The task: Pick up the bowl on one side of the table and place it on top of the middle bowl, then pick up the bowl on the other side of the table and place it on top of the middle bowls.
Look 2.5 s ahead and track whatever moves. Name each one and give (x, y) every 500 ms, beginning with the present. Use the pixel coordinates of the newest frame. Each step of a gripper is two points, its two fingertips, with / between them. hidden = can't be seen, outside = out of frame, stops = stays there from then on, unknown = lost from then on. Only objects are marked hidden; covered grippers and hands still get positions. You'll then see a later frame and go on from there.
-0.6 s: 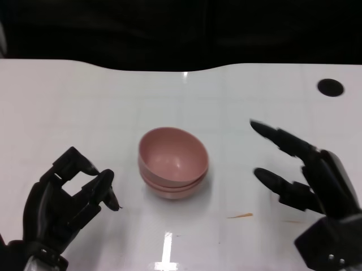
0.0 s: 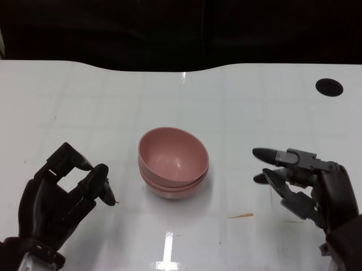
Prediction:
left gripper: (105, 166)/(93, 169) (104, 168)/(92, 171) (102, 171)/(91, 174) (102, 171)/(91, 174) (99, 170)/(88, 174) (96, 170)/(85, 173)
right gripper: (264, 169)/(253, 151) (272, 172)/(262, 166) (288, 180)/(294, 183) (286, 179)/(290, 182) (287, 178)/(291, 181) (290, 176)/(294, 178)

